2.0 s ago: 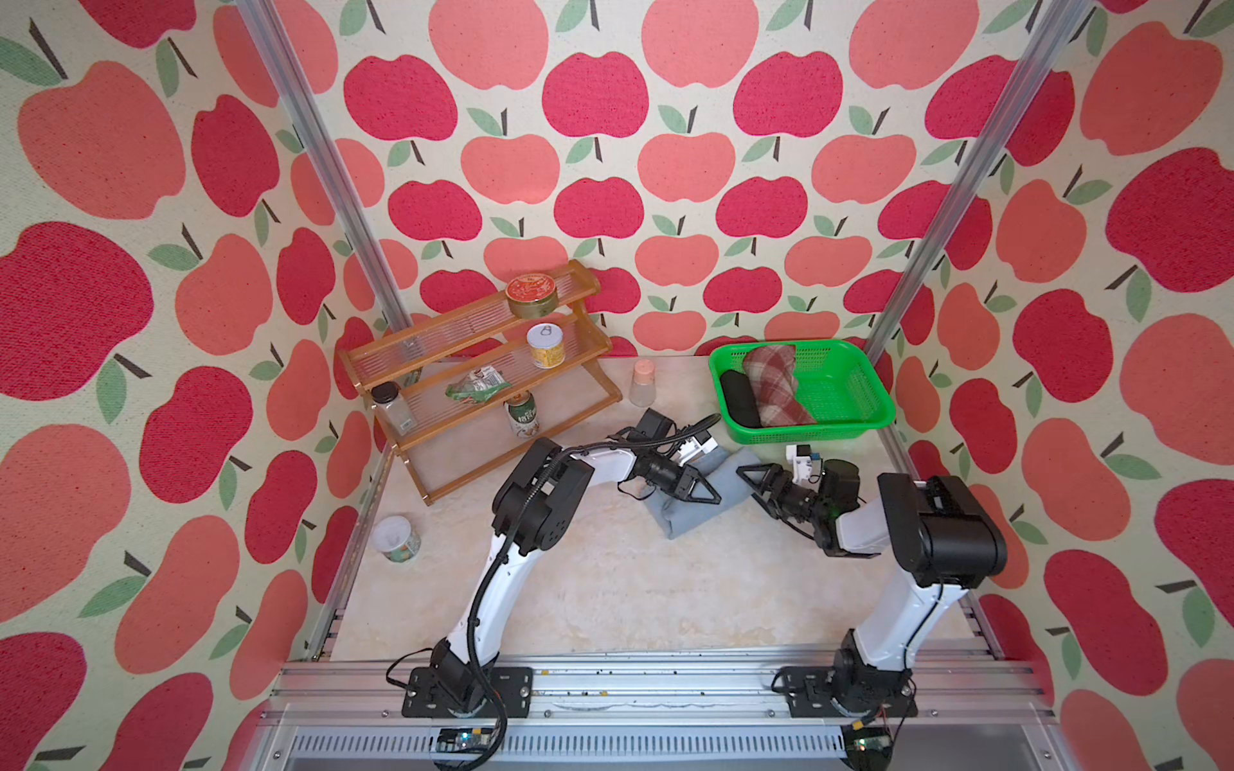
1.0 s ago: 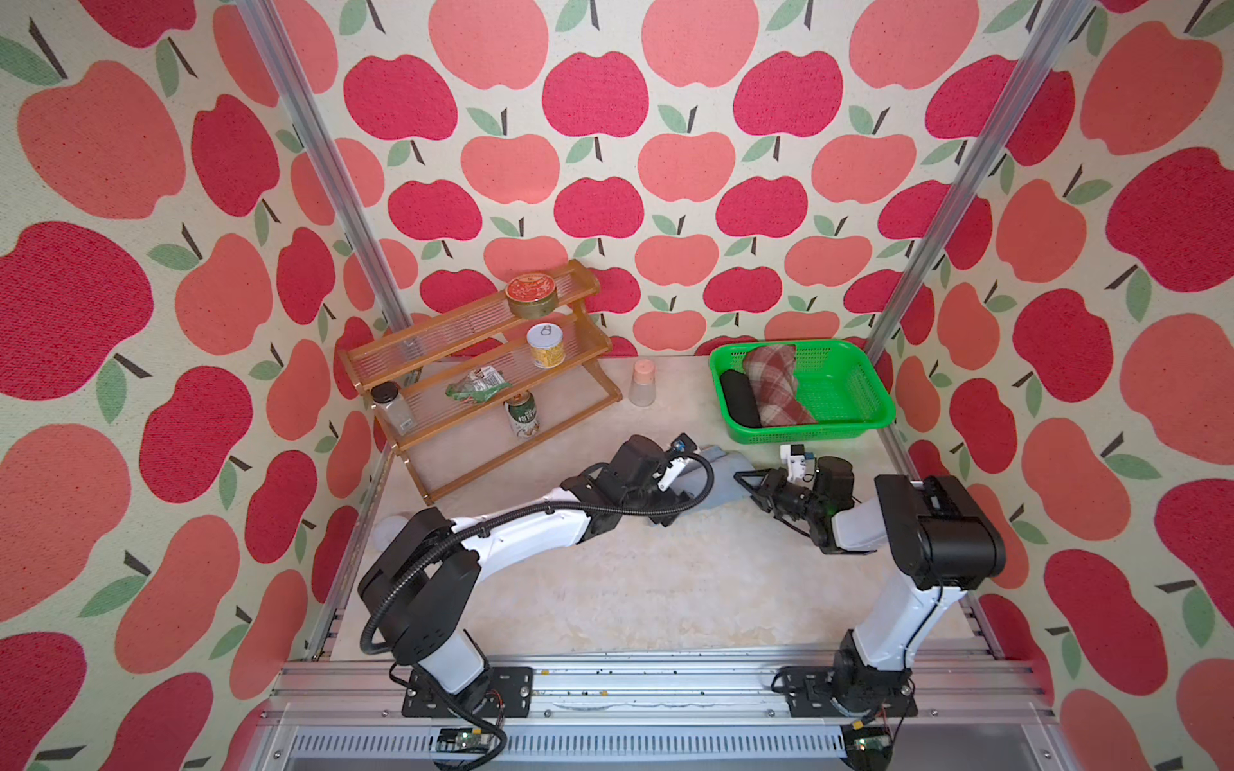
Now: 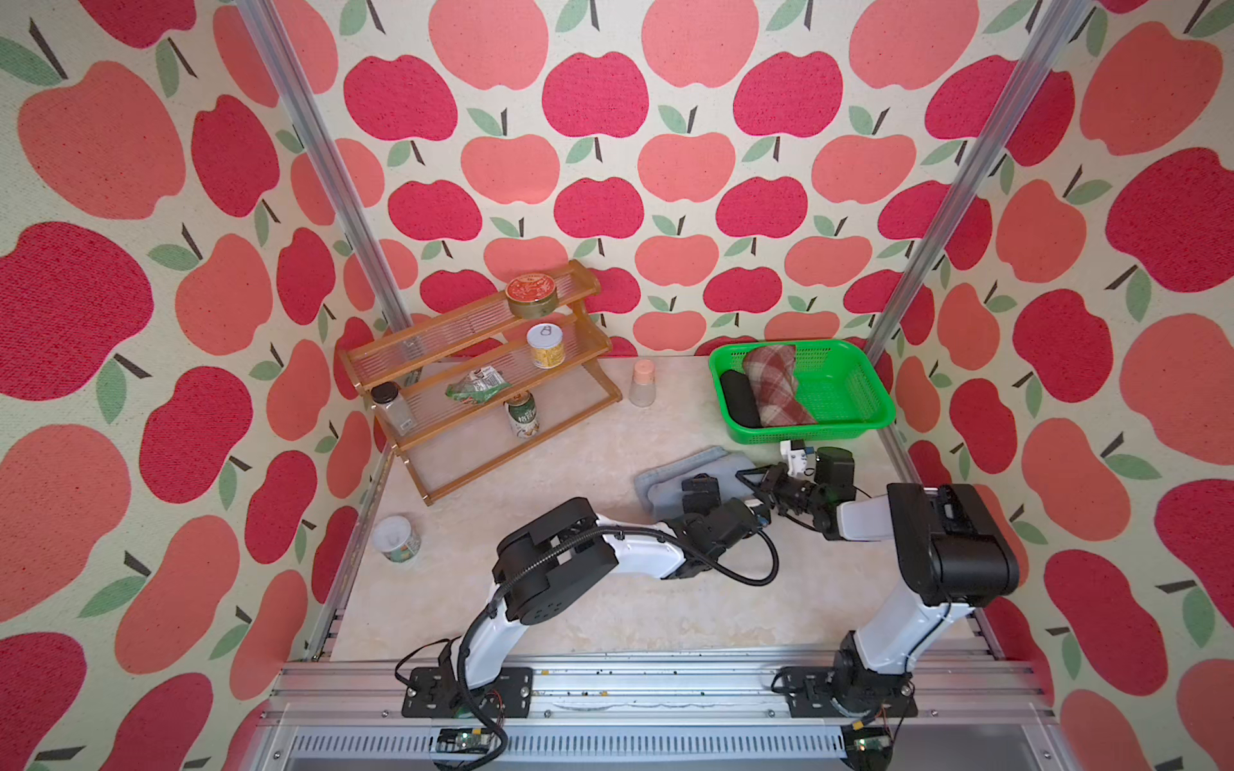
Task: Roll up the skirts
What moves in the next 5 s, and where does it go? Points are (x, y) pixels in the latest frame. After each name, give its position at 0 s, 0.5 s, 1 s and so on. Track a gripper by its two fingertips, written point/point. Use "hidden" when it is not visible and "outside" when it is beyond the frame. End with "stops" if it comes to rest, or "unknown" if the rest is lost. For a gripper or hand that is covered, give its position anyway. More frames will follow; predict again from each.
blue-grey skirt: (698, 478) (699, 476) (703, 478) (707, 480) (708, 482) (713, 485) (721, 490) (734, 492) (746, 492) (741, 486) (731, 482)
robot's left gripper: (703, 476)/(709, 518) (699, 486)/(702, 497) (694, 475)/(706, 490) (704, 477)/(716, 485) (705, 481)/(714, 483) (704, 485)/(715, 486) (682, 466)/(711, 503) (712, 494)/(729, 541) (730, 503)/(742, 531) (731, 507)/(737, 516) (720, 500)/(727, 507)
robot's right gripper: (741, 474)/(743, 478) (747, 466)/(754, 479) (757, 465)/(767, 481) (737, 481)/(749, 499) (729, 470)/(738, 488) (727, 470)/(728, 471) (737, 476)/(740, 481) (753, 483)/(756, 488) (762, 481)/(765, 486) (767, 475)/(783, 501) (754, 479)/(771, 508)

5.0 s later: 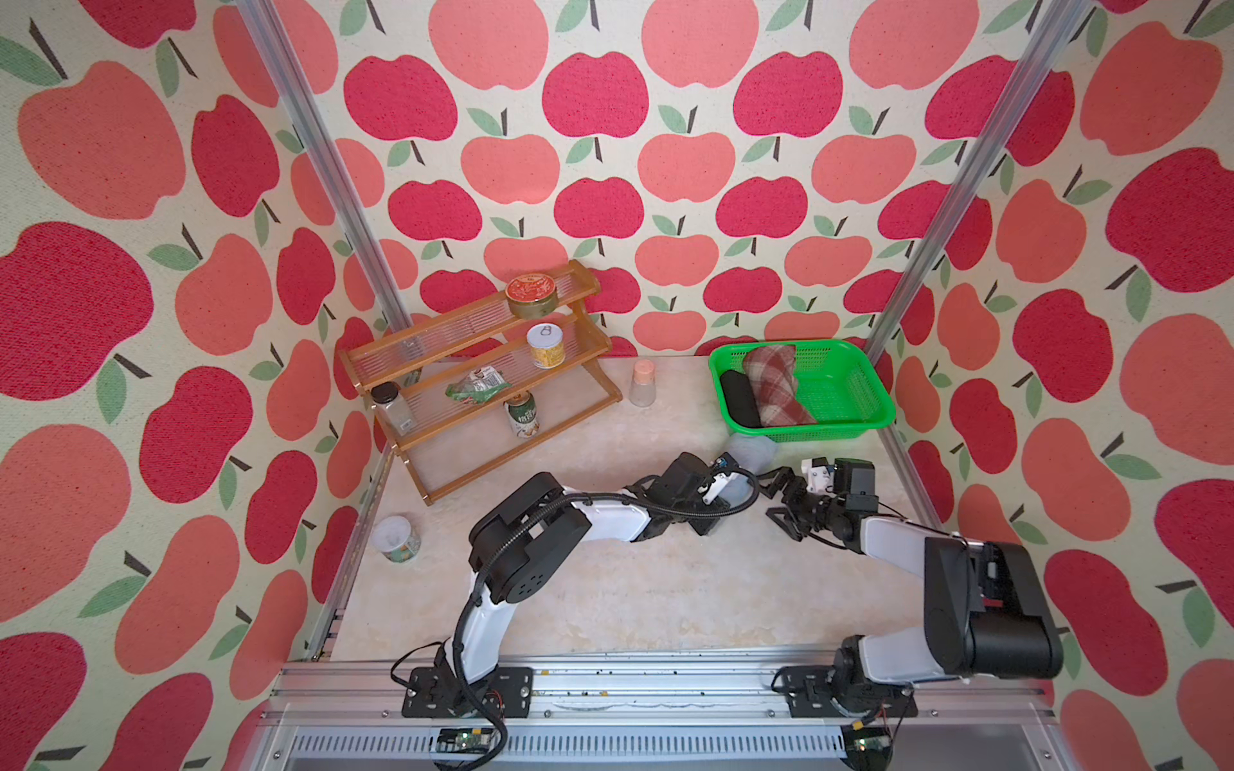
blue-grey skirt: (731, 482) (728, 482) (728, 474) (732, 436) (736, 397) (742, 382) stops
robot's left gripper: (720, 500)/(727, 507) (720, 501)/(727, 508) (719, 503)/(730, 516) (675, 485)/(702, 513) (635, 478)/(672, 507) (626, 492)/(663, 518) (619, 501)/(656, 525) (621, 502)/(658, 525) (620, 504)/(657, 526) (610, 500)/(648, 519) (554, 459)/(598, 464)
robot's right gripper: (752, 480)/(770, 509) (729, 469)/(742, 494) (723, 473)/(729, 484) (724, 426)/(731, 432) (721, 399)/(728, 404) (741, 329)/(746, 334) (743, 371)/(750, 375) (735, 381)/(746, 381) (731, 388)/(763, 388) (741, 379)/(775, 380) (760, 399)/(804, 399)

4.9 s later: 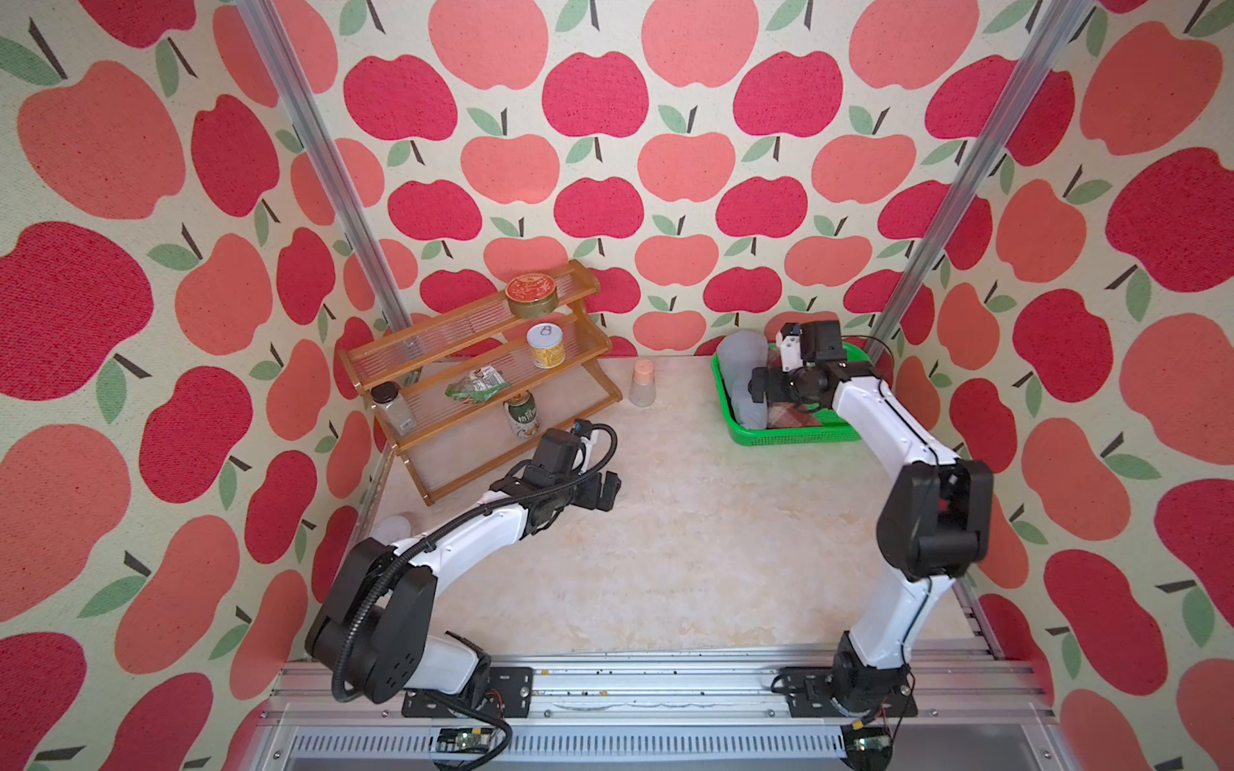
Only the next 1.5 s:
robot's left gripper: (576, 473)/(619, 484) (468, 451)/(515, 437) (452, 472)/(497, 465) (451, 476)/(497, 468)
robot's right gripper: (752, 385)/(794, 386) (792, 458)/(841, 461) (808, 462)/(857, 469) (796, 459)/(843, 462)

